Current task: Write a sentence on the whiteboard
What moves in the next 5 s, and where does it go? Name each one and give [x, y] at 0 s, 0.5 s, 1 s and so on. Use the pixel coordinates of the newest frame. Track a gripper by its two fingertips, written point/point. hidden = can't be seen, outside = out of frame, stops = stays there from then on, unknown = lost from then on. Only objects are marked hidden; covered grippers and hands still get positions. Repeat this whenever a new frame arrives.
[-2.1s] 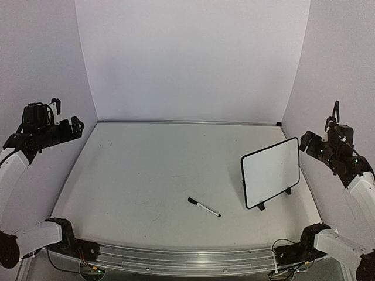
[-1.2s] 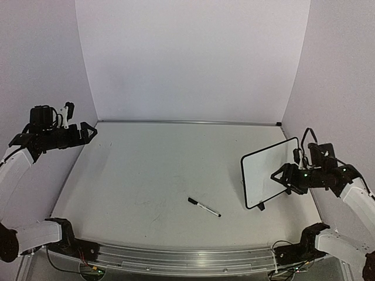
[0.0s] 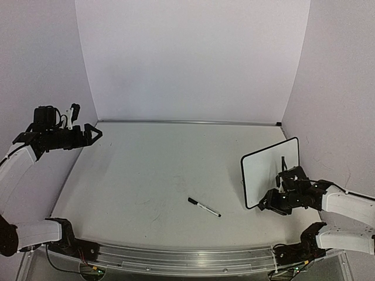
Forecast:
small black-framed whiteboard: [271, 172] [271, 172] [270, 173] [270, 174] [264, 173] [246, 167] [229, 161] [210, 159] [196, 160] stops
left gripper: [102, 134]/[91, 142] [103, 135]/[91, 143] [104, 135]/[91, 143] [104, 136]/[92, 144] [104, 136]/[92, 145] [105, 136]/[92, 145] [105, 136]/[92, 145] [105, 137]/[93, 145] [106, 138]/[93, 146] [107, 140]/[94, 148] [111, 143]/[97, 152]
right gripper: [258, 205]/[264, 206] [256, 203]/[261, 207] [252, 204]/[256, 207] [248, 205]/[252, 206] [240, 203]/[244, 203] [221, 196]/[225, 196] [203, 189]/[207, 189] [187, 188]/[192, 188] [179, 194]/[184, 192] [184, 202]/[192, 198] [203, 212]/[209, 206]

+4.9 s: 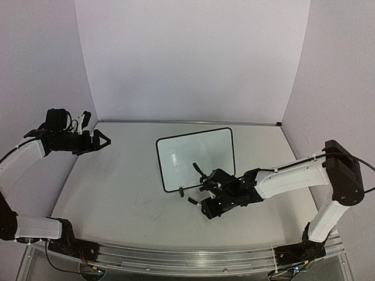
white marker pen: [206, 208] [204, 208] [197, 198] [187, 177] [186, 182] [185, 183] [184, 171] [183, 143] [182, 143] [183, 146] [185, 147]
black marker cap: [193, 201] [192, 200] [185, 186] [173, 163] [171, 170] [170, 172] [169, 164] [165, 141] [163, 141] [165, 144] [164, 145]
left gripper: [111, 142]/[97, 151] [116, 148]/[101, 157] [132, 162]/[120, 171] [167, 162]/[156, 169] [175, 166]/[170, 170] [174, 168]/[172, 172] [171, 160]/[169, 164] [166, 138]/[166, 142] [164, 137]/[164, 141] [166, 141]/[165, 145] [165, 140]/[165, 145]
right gripper: [203, 212]/[209, 205] [204, 211]/[207, 208] [199, 202]/[202, 199] [189, 181]/[192, 178] [187, 186]/[190, 183] [186, 188]/[190, 185] [178, 181]/[192, 172] [174, 149]/[178, 145] [175, 145]/[176, 142] [176, 146]/[176, 143] [178, 147]/[179, 144]

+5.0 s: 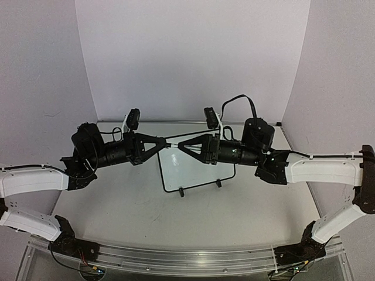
white marker pen: [185, 147] [193, 150] [203, 155] [207, 161] [208, 168] [208, 175] [203, 155] [188, 146] [183, 146] [182, 145] [179, 145]
black marker cap: [165, 145] [149, 135] [141, 159] [140, 191] [143, 200] [146, 208] stops
left gripper: [166, 141]/[166, 145] [150, 132]/[150, 136] [142, 156]/[141, 160] [141, 185]/[138, 188] [142, 182]/[132, 186] [143, 179]/[126, 183] [149, 154]/[135, 156] [158, 147]/[152, 149] [160, 144]/[158, 147] stops
right gripper: [178, 147]/[178, 144] [190, 150]/[191, 147] [201, 156]/[201, 153] [205, 161]/[206, 159] [204, 169]/[205, 166] [204, 176]/[205, 173] [198, 156]/[199, 154] [183, 147]/[184, 145] [177, 147]/[178, 145] [176, 146]/[177, 143] [174, 146]/[175, 143]

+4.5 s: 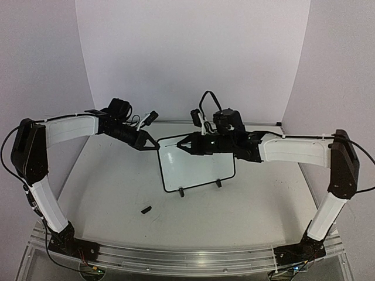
white marker pen: [182, 145] [180, 145] [177, 145] [178, 154] [180, 150] [179, 145] [177, 145] [177, 146] [178, 150] [179, 152] [182, 154]
right gripper: [176, 146]/[177, 143] [174, 146]/[175, 143] [172, 146]/[173, 143] [174, 155]/[174, 152] [175, 151]/[175, 149] [174, 146]/[174, 144] [172, 146]/[173, 143] [172, 147]/[173, 145] [173, 151]/[174, 148] [173, 153]/[174, 150] [177, 155]/[178, 153]

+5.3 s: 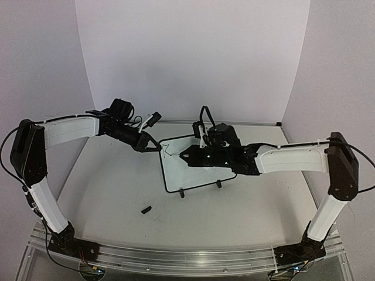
white marker pen: [184, 155] [185, 152] [186, 150] [187, 150] [187, 153] [188, 154] [187, 150] [186, 148] [186, 147] [188, 147] [191, 149]
right gripper: [179, 156]/[180, 154] [179, 153]/[180, 150] [180, 151]/[181, 149] [181, 151]/[182, 149] [182, 154]/[183, 152] [183, 155]/[183, 153] [182, 151]/[183, 148] [180, 149]/[181, 146] [181, 148]/[182, 146] [183, 148]/[184, 146] [187, 150]/[187, 147]

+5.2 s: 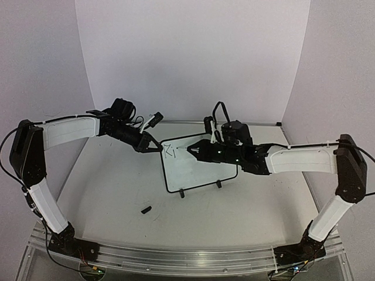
white marker pen: [192, 149] [190, 150] [192, 153] [194, 157] [194, 154] [196, 153] [201, 152] [201, 151] [199, 153] [199, 156] [203, 156]
right gripper: [187, 150]/[187, 148] [185, 151]/[186, 149] [187, 154]/[188, 152] [190, 157]/[190, 155] [189, 155]/[190, 153] [191, 154]/[191, 151] [196, 152]/[196, 150] [196, 151]/[197, 148] [194, 153]/[194, 151] [194, 156]/[194, 154] [198, 156]/[198, 154]

